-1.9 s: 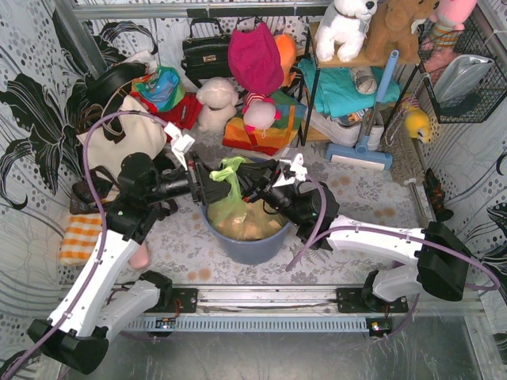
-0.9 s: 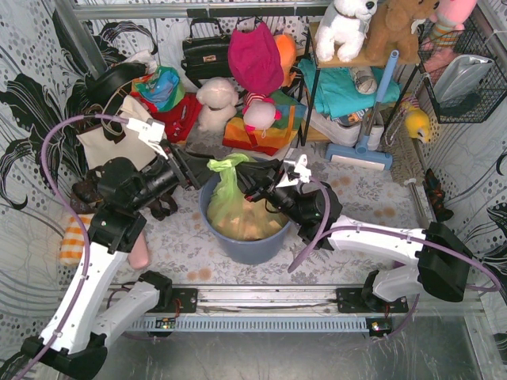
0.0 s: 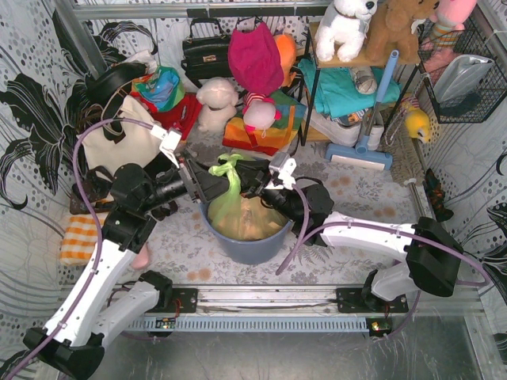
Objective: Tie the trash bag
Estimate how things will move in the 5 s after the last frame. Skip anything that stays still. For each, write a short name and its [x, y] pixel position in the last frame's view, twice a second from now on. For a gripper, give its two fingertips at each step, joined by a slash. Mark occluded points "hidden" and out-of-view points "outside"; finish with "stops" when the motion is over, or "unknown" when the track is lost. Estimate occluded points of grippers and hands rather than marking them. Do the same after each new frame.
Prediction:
robot's left gripper: [235, 177]/[239, 183] [236, 183]/[241, 189] [221, 169]/[230, 174] [211, 160]/[220, 163] [218, 157]/[223, 159] [221, 154]/[221, 154] [215, 149]/[215, 149] [214, 154]/[218, 156] [216, 161]/[221, 163] [231, 170]/[234, 172] [213, 160]/[220, 163]

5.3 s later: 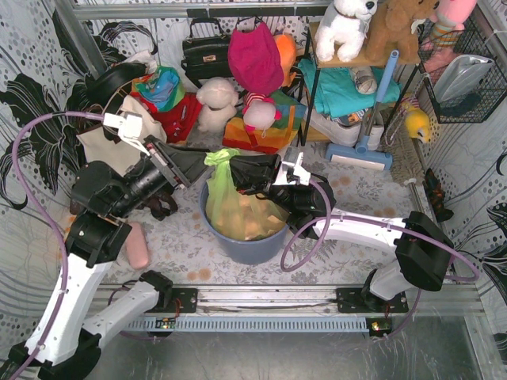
robot's left gripper: [210, 150]/[218, 153] [217, 148]/[217, 148] [217, 140]/[217, 140] [203, 143]/[211, 146] [208, 149]/[217, 150] [219, 145]/[221, 146] [216, 143]/[216, 143] [215, 143]/[215, 143] [225, 143]/[225, 143] stops
robot's right gripper: [216, 154]/[216, 154] [214, 155]/[214, 155] [214, 158]/[215, 154] [216, 155]/[216, 155] [217, 154]/[217, 154] [217, 155]/[217, 155] [219, 157]/[219, 156] [234, 165]/[236, 161] [231, 183]/[240, 155] [227, 170]/[234, 153] [231, 160]/[231, 160]

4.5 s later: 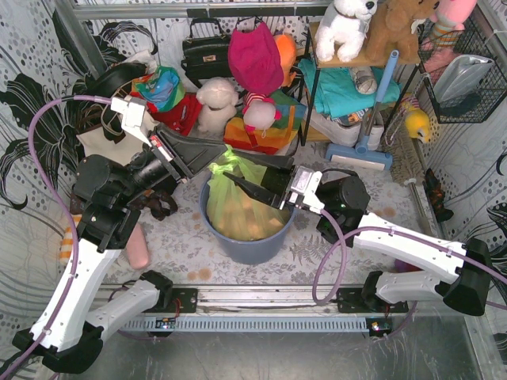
robot's left gripper: [226, 144]/[226, 144] [226, 142]/[226, 142] [222, 131]/[222, 131] [223, 140]/[231, 144] [242, 162]/[245, 164] [245, 159]/[243, 162] [245, 162]/[245, 162] [244, 157]/[244, 157] stops
robot's right gripper: [227, 170]/[234, 153] [231, 160]/[231, 160] [249, 167]/[249, 167] [255, 174]/[255, 174] [253, 173]/[253, 173] [251, 173]/[251, 173] [250, 173]/[250, 173] [249, 168]/[251, 164] [245, 158]/[246, 155] [240, 158]/[244, 150] [225, 153]/[228, 144]

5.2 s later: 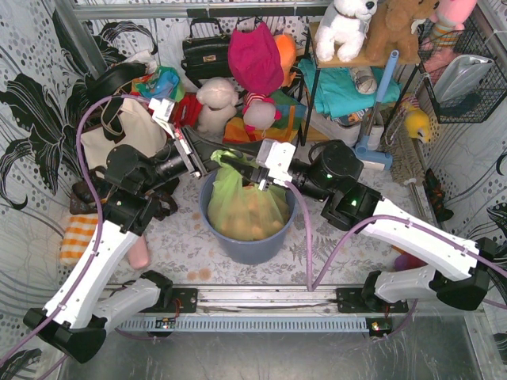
green trash bag: [245, 201] [245, 201] [246, 202] [247, 202] [248, 206] [248, 205] [250, 209] [252, 211] [252, 202] [253, 201] [252, 197]
blue trash bin: [247, 210] [247, 210] [247, 210] [247, 210] [247, 210] [248, 210] [251, 215] [253, 219] [254, 212] [254, 210] [254, 207]
robot's left gripper: [244, 153]/[244, 153] [243, 154]/[243, 154] [245, 136]/[245, 136] [245, 136]/[245, 136] [238, 146]/[238, 146] [236, 149]/[236, 149] [238, 122]/[238, 122] [235, 145]/[235, 145] [235, 117]/[235, 117] [237, 131]/[237, 131] [238, 119]/[238, 119]
robot's right gripper: [221, 152]/[224, 144] [220, 148]/[220, 148] [242, 177]/[242, 177] [253, 229]/[253, 229] [264, 261]/[264, 261] [263, 274]/[263, 274] [263, 249]/[263, 249] [271, 265]/[271, 265] [273, 256]/[273, 256] [268, 266]/[268, 266] [277, 267]/[276, 267]

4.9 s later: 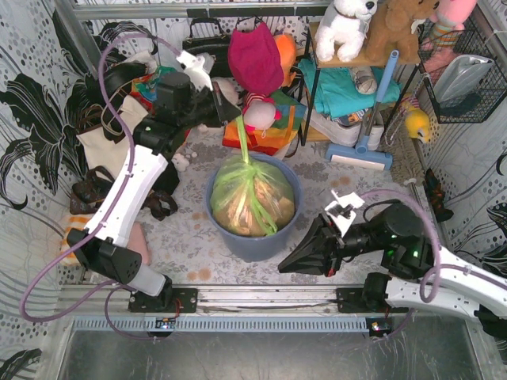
robot's left gripper: [237, 109]/[237, 109] [238, 137]/[238, 137] [238, 135]/[238, 135] [238, 136]/[238, 136] [239, 136]/[239, 136] [249, 126]/[249, 126] [248, 137]/[248, 137] [248, 114]/[248, 114] [253, 128]/[253, 128] [253, 136]/[253, 136] [257, 130]/[257, 130]
robot's right gripper: [278, 268]/[278, 268] [266, 226]/[275, 217] [269, 230]/[274, 227] [264, 235]/[265, 235] [251, 255]/[251, 253] [242, 239]/[242, 239] [254, 269]/[254, 269] [254, 257]/[254, 257] [255, 259]/[255, 259] [258, 264]/[258, 264] [260, 255]/[260, 255]

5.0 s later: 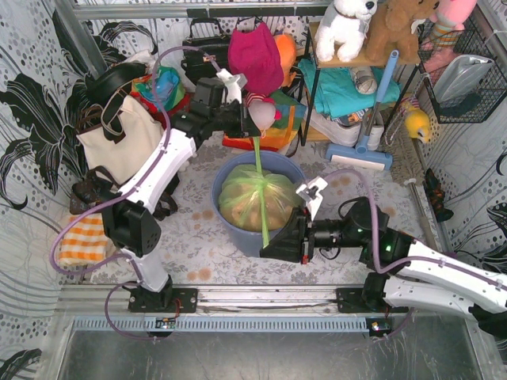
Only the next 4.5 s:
robot's left gripper: [257, 129]/[257, 129] [273, 113]/[273, 113] [278, 121]/[280, 123] [252, 100]/[269, 116] [184, 131]/[216, 132] [144, 187]/[172, 174] [151, 197]/[177, 188] [160, 185]/[186, 180] stops
robot's right gripper: [260, 254]/[260, 254] [255, 182]/[255, 182] [255, 157]/[260, 153] [290, 133]/[306, 122] [315, 126]/[346, 122] [358, 183]/[387, 187] [359, 192]/[386, 197] [356, 181]/[382, 184] stops

